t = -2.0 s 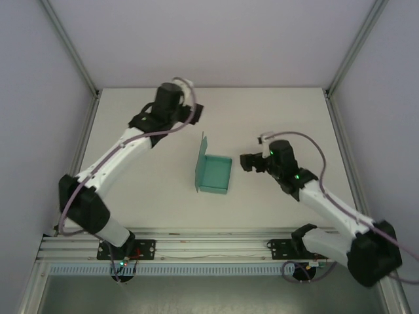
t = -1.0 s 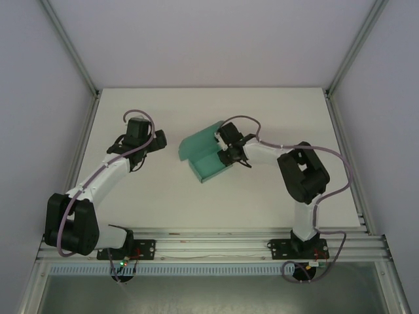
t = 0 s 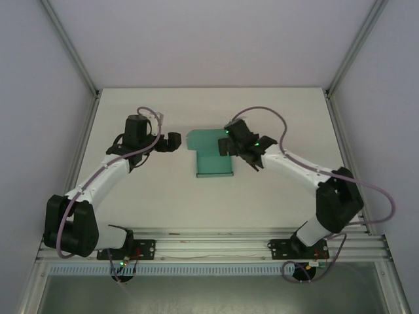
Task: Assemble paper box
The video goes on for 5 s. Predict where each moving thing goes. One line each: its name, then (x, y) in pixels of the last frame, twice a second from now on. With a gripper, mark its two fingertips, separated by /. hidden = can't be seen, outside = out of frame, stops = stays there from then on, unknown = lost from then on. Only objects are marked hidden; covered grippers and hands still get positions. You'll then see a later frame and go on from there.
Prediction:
teal paper box: (214, 153) (214, 153) (214, 153) (214, 153) (215, 152) (213, 145) (214, 139) (216, 137) (216, 138) (215, 140) (215, 142)
robot's left gripper: (160, 134)/(180, 137) (188, 129)/(200, 144) (191, 139)/(196, 146) (195, 137)/(196, 138) (196, 137)/(197, 137) (198, 129)/(198, 129) (199, 122)/(200, 122) (203, 123)/(203, 123) (203, 129)/(204, 129) (195, 138)/(210, 139) (183, 119)/(204, 114)
robot's right gripper: (221, 147)/(242, 138) (223, 140)/(234, 121) (226, 145)/(231, 133) (228, 143)/(232, 134) (232, 139)/(233, 137) (232, 135)/(232, 135) (227, 128)/(227, 128) (229, 129)/(229, 129) (229, 134)/(229, 134) (230, 136)/(230, 136) (230, 138)/(230, 138)

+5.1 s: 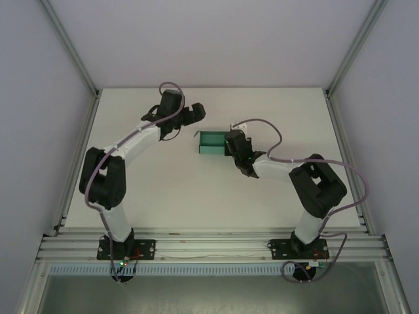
robot's left gripper: (184, 118)/(204, 112) (195, 140)/(207, 136) (200, 143)/(209, 140) (201, 144)/(208, 141) (200, 143)/(203, 142) (195, 141)/(197, 140) (195, 139)/(197, 138) (192, 140)/(204, 134) (188, 122)/(203, 130) (211, 137)/(220, 155) (209, 138)/(219, 158)
robot's right gripper: (230, 138)/(230, 138) (227, 146)/(229, 146) (229, 159)/(238, 156) (232, 164)/(253, 158) (228, 145)/(249, 144) (221, 135)/(236, 138) (218, 131)/(224, 133) (220, 135)/(223, 136) (222, 135)/(226, 138) (228, 134)/(231, 137) (230, 134)/(232, 139)

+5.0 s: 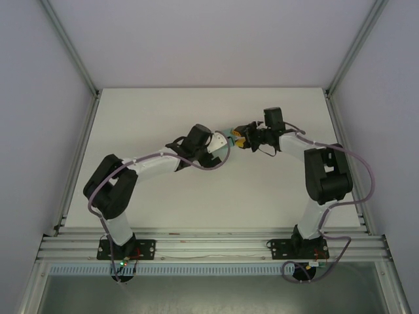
teal paper box: (217, 145) (217, 145) (218, 145) (221, 148) (216, 162) (218, 163) stops
robot's left gripper: (209, 138)/(219, 158) (208, 138)/(213, 148) (211, 139)/(215, 148) (211, 151)/(212, 160) (212, 158)/(212, 168) (214, 159)/(214, 168) (214, 159)/(215, 168) (217, 158)/(218, 167) (217, 157)/(219, 167) stops
robot's right gripper: (230, 134)/(232, 139) (230, 134)/(231, 139) (237, 130)/(242, 142) (254, 136)/(270, 137) (239, 152)/(245, 146) (237, 155)/(240, 151) (236, 151)/(236, 151) (236, 151)/(236, 151) (236, 152)/(236, 152) (236, 151)/(236, 151) (237, 155)/(237, 155)

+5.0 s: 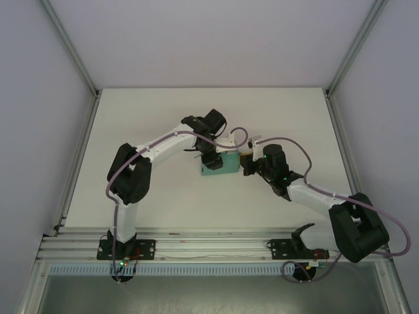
robot's left gripper: (218, 155)/(220, 166) (219, 147)/(224, 168) (200, 138)/(212, 158) (197, 146)/(204, 155) (203, 151)/(205, 153) (203, 152)/(204, 152) (205, 154)/(205, 154) (205, 155)/(205, 155) (204, 158)/(204, 158) (205, 163)/(205, 163) (207, 160)/(207, 160)
robot's right gripper: (237, 156)/(237, 155) (238, 155)/(238, 155) (238, 153)/(238, 153) (236, 153)/(236, 153) (236, 153)/(236, 153) (235, 155)/(235, 155) (236, 156)/(236, 156) (236, 156)/(236, 156) (235, 156)/(236, 156) (236, 159)/(239, 158) (234, 147)/(246, 142)

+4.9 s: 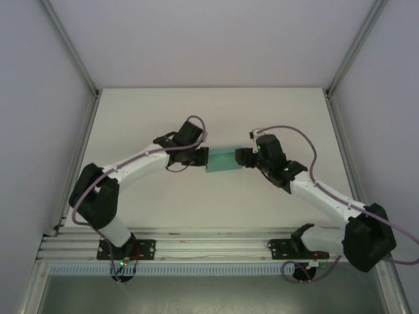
teal paper box: (224, 159) (224, 159) (225, 159) (225, 159) (224, 157) (223, 156) (223, 154) (223, 154) (223, 154) (223, 152) (223, 145)
robot's left gripper: (207, 160)/(207, 160) (208, 159)/(209, 159) (198, 156)/(215, 159) (196, 153)/(211, 152) (207, 159)/(210, 158) (206, 154)/(210, 153) (190, 140)/(210, 139) (155, 124)/(178, 120) (144, 142)/(168, 138) (141, 146)/(164, 141) (139, 149)/(162, 144)
robot's right gripper: (234, 153)/(246, 148) (235, 147)/(241, 146) (237, 148)/(241, 147) (237, 147)/(241, 147) (238, 147)/(239, 147) (238, 145)/(240, 145) (230, 134)/(241, 132) (226, 153)/(229, 128) (221, 159)/(214, 139) (222, 159)/(218, 146) (222, 149)/(220, 139)

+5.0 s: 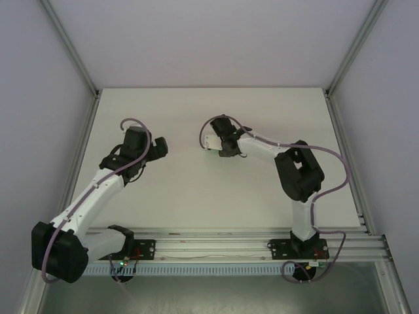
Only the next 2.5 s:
robot's left gripper: (139, 149)/(162, 144) (140, 149)/(163, 144) (141, 149)/(164, 144) (133, 141)/(157, 136) (123, 152)/(146, 149) (121, 150)/(143, 147)
robot's right gripper: (222, 149)/(220, 139) (226, 158)/(222, 137) (226, 167)/(222, 144) (257, 138)/(279, 124) (282, 148)/(306, 149) (284, 146)/(307, 148)

